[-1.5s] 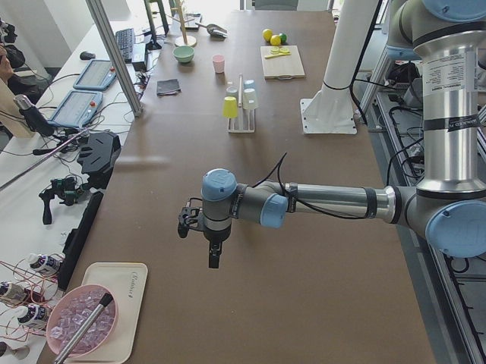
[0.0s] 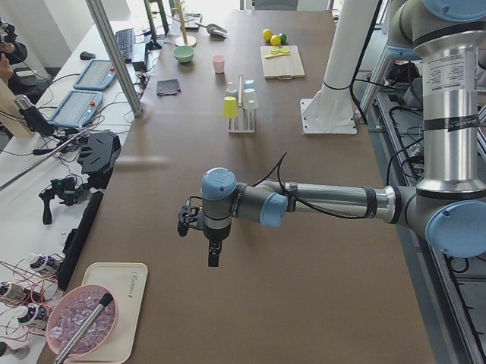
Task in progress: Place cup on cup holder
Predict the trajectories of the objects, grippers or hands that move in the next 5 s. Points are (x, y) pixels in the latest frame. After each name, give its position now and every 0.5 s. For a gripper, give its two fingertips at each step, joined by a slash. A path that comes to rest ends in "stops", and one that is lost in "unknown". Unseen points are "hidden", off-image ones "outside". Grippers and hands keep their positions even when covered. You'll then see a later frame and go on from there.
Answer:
robot's left gripper: (214, 264)/(218, 239) (215, 265)/(218, 239) (216, 265)/(219, 240) (216, 265)/(219, 240) (216, 264)/(219, 239) (217, 256)/(220, 231) (204, 244)/(208, 220) (184, 212)/(189, 190) (182, 203)/(188, 183) (194, 210)/(200, 191) (197, 212)/(203, 193)
robot's right gripper: (253, 7)/(252, 0) (251, 6)/outside (243, 6)/outside (240, 15)/(235, 7) (236, 23)/(229, 14) (233, 33)/(225, 24) (230, 42)/(221, 34) (226, 52)/(216, 44) (219, 59)/(208, 52) (221, 65)/(209, 58) (223, 68)/(211, 62)

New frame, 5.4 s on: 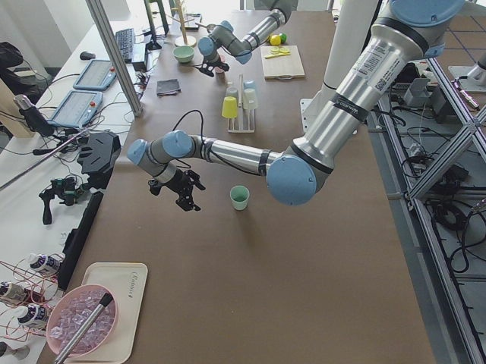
robot's left gripper: (200, 210)/(204, 191) (207, 207)/(210, 189) (220, 204)/(223, 186) (230, 203)/(234, 185) (234, 206)/(240, 189) (237, 207)/(242, 190) (238, 207)/(245, 190) (239, 208)/(246, 192) stops

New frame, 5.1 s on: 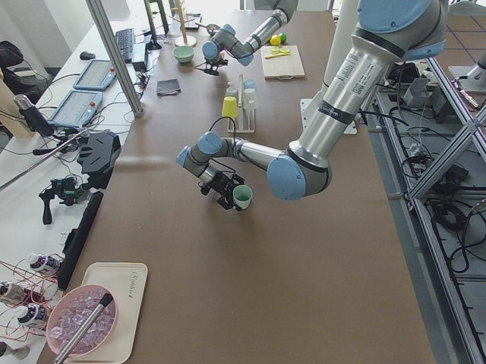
green cup: (242, 197) (243, 197) (243, 197) (242, 198) (242, 198) (233, 195) (223, 189) (212, 168) (200, 147) (196, 125) (206, 102)
pink cup: (219, 61) (217, 54) (216, 49) (215, 49) (214, 49) (211, 48) (208, 46) (208, 42) (208, 37) (210, 36) (217, 40)
robot's left gripper: (241, 210)/(249, 194) (241, 211)/(250, 195) (241, 212)/(250, 196) (241, 212)/(250, 196) (242, 211)/(249, 199) (238, 209)/(246, 198) (220, 205)/(228, 193) (196, 192)/(207, 181) (185, 160)/(196, 151) (184, 128)/(194, 119) (196, 108)/(208, 99)
robot's right gripper: (223, 64)/(214, 62) (222, 60)/(212, 58) (221, 53)/(212, 49) (219, 52)/(210, 49) (219, 55)/(211, 53) (216, 56)/(207, 55) (214, 53)/(204, 52) (212, 47)/(201, 46) (211, 40)/(201, 38) (214, 42)/(203, 40) (222, 48)/(211, 47)

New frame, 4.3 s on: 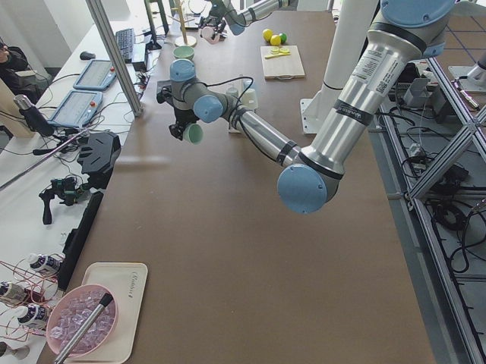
green cup: (193, 133) (202, 111) (212, 88) (227, 78) (240, 80) (244, 81) (247, 82) (248, 86) (248, 90) stops
pink cup: (208, 34) (214, 38) (221, 42) (225, 51) (227, 60) (227, 64) (227, 67) (227, 71) (228, 74) stops
robot's left gripper: (182, 140)/(192, 131) (193, 117)/(204, 108) (200, 90)/(212, 81) (219, 77)/(230, 69) (232, 81)/(242, 74) (235, 80)/(245, 73) (239, 82)/(248, 75) (240, 87)/(249, 80) (240, 90)/(249, 84) stops
robot's right gripper: (211, 40)/(201, 37) (219, 46)/(208, 45) (227, 48)/(215, 47) (233, 52)/(220, 53) (228, 63)/(216, 64) (229, 65)/(216, 66) (231, 67)/(218, 68) (233, 74)/(220, 75) (233, 76)/(220, 77) stops

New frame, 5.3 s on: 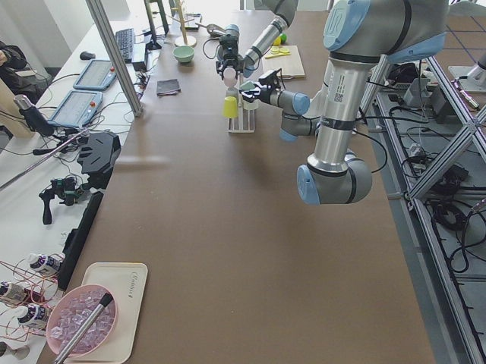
green cup: (248, 91) (246, 90) (245, 89) (244, 89) (243, 89) (244, 91) (245, 97) (248, 108) stops
robot's left gripper: (239, 91)/(248, 85) (238, 89)/(247, 83) (237, 89)/(246, 82) (236, 88)/(245, 82) (234, 90)/(243, 83) (235, 92)/(244, 86) (236, 93)/(245, 87) (238, 98)/(250, 90) (234, 95)/(247, 86) (220, 85)/(234, 77) (194, 105)/(208, 98)
robot's right gripper: (235, 79)/(222, 80) (236, 78)/(221, 79) (236, 77)/(219, 77) (233, 75)/(216, 75) (221, 70)/(204, 70) (206, 72)/(192, 71) (201, 74)/(191, 70) (195, 72)/(190, 65) (197, 62)/(194, 55) (207, 40)/(207, 33) (222, 19)/(225, 12)

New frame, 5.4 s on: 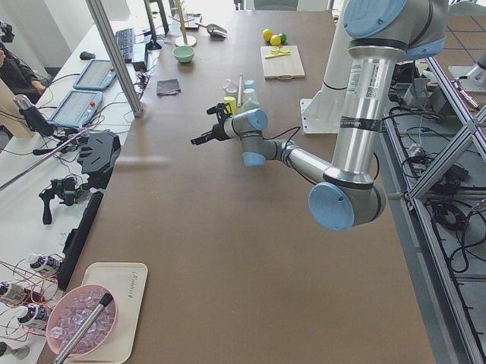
robot's left gripper: (192, 143)/(205, 136) (191, 193)/(203, 179) (208, 235)/(213, 214) (227, 261)/(224, 236) (239, 283)/(236, 255) (238, 279)/(236, 251) (240, 278)/(241, 250) (240, 282)/(242, 254) stops
robot's right gripper: (237, 11)/(240, 4) (243, 9)/(244, 3) (244, 7)/(245, 0) (247, 5)/outside stops

